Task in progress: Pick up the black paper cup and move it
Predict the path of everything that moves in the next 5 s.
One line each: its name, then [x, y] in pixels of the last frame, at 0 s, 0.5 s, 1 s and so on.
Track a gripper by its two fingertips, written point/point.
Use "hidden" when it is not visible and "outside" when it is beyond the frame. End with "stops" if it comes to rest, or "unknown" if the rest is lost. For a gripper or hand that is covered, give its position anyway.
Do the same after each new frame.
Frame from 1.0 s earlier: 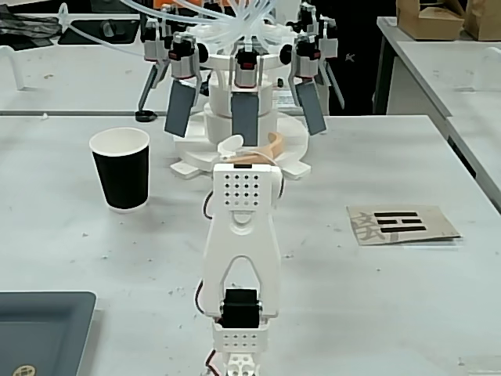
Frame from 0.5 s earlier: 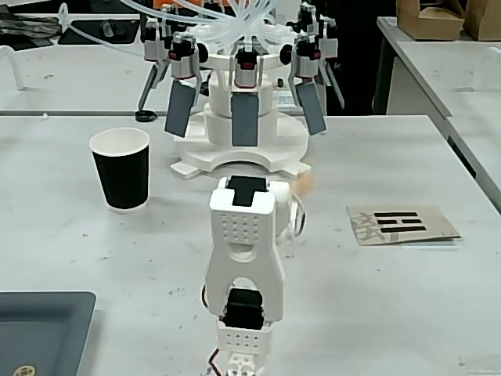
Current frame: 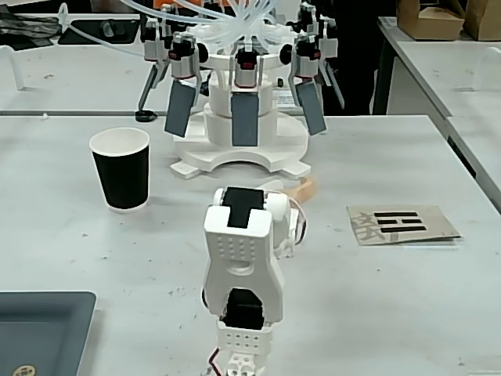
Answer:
white and tan robot gripper: [279, 183]/[307, 180] [258, 172]/[288, 168] [213, 181]/[262, 172] [160, 185]/[232, 165] [121, 183]/[204, 155] [98, 175]/[180, 146] [88, 168]/[168, 140] [76, 164]/[155, 138] [73, 171]/[151, 144] [72, 168]/[149, 144] [83, 161]/[148, 145]

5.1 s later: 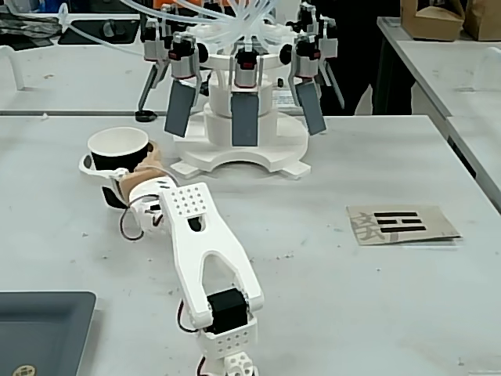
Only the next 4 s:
black paper cup: [121, 168] [122, 168] [128, 168] [141, 163] [154, 159] [176, 161] [213, 174] [248, 174] [250, 159]
white and tan robot gripper: [86, 159]/[148, 145] [92, 157]/[148, 144] [100, 155]/[149, 144] [112, 151]/[162, 138] [124, 147]/[176, 132] [145, 150]/[200, 134] [179, 164]/[239, 148] [218, 163]/[274, 150] [221, 148]/[275, 136]

